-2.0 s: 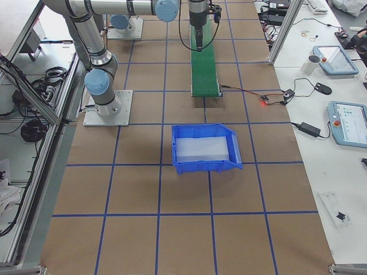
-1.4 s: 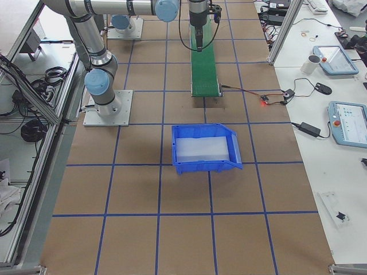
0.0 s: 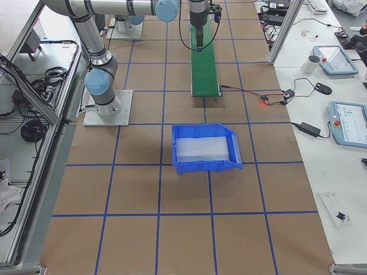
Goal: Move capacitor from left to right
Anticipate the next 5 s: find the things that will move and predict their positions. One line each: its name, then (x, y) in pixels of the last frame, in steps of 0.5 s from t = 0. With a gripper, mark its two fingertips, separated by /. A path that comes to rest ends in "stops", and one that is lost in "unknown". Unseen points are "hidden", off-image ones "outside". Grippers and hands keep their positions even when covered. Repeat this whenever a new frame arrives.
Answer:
robot's left gripper: outside outside outside outside outside/(191, 1) outside/(190, 3) (189, 1)/(189, 3) outside outside outside outside

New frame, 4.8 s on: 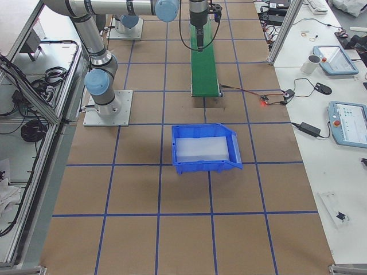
robot's left gripper: outside (194, 3)/(194, 6) (198, 14)/(197, 16) (202, 18)/(201, 21) (202, 19)/(202, 22) (202, 19)/(202, 22) (202, 19)/(202, 22) (202, 15)/(203, 21) outside/(213, 5) outside outside/(203, 2)
robot's right gripper: (200, 40)/(201, 52) (200, 40)/(201, 51) (200, 40)/(200, 52) (200, 41)/(200, 52) (200, 41)/(200, 52) (200, 41)/(200, 52) (200, 41)/(200, 52) (200, 40)/(200, 52) (200, 41)/(201, 52) (200, 46)/(202, 59) (198, 50)/(200, 63)

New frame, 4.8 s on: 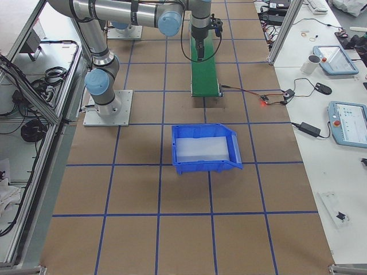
robot's left gripper: outside outside/(201, 6) stops
robot's right gripper: (198, 49)/(199, 61) (200, 52)/(202, 65) (203, 55)/(204, 69) (204, 58)/(206, 72) (205, 61)/(207, 74) (205, 64)/(207, 77) (205, 63)/(207, 76) (205, 62)/(207, 76) (205, 63)/(206, 76) stops

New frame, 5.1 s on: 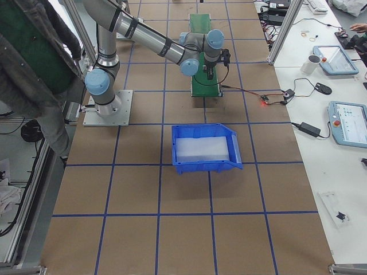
dark cylindrical capacitor: (207, 69) (208, 73) (208, 77) (206, 78) (208, 78) (210, 77) (207, 95) (203, 116) (200, 138) (203, 143) (207, 146)
robot's right gripper: (207, 66)/(209, 78) (208, 67)/(209, 80) (209, 70)/(210, 81) (207, 75)/(208, 80) (209, 75)/(209, 80) (213, 74)/(213, 78) (208, 94)/(209, 99) (197, 120)/(198, 126) (199, 138)/(199, 144) (202, 142)/(202, 148) (205, 143)/(206, 149)

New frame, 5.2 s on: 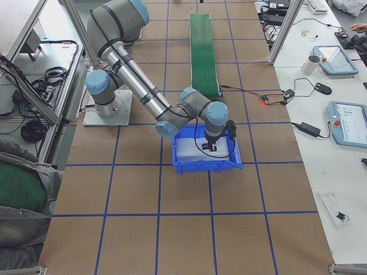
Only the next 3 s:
robot's right gripper: (209, 142)/(210, 148) (214, 134)/(217, 150) (210, 114)/(212, 130) (209, 77)/(208, 92) (208, 50)/(206, 63) (204, 36)/(202, 48) (201, 32)/(199, 44)

